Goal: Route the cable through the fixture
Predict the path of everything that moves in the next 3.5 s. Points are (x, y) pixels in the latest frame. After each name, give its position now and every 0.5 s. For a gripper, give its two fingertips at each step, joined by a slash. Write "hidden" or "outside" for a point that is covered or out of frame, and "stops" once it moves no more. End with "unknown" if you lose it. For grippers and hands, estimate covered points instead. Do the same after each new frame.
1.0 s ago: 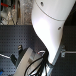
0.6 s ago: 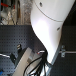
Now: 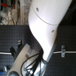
white cable: (38, 53) (38, 51) (38, 51) stops
robot gripper: (25, 56)/(26, 54) (22, 51)/(23, 50) (22, 49)/(23, 48) (22, 50)/(23, 49) (23, 51)/(24, 50) (23, 52)/(23, 50) (21, 51)/(22, 49) (20, 51)/(21, 49)

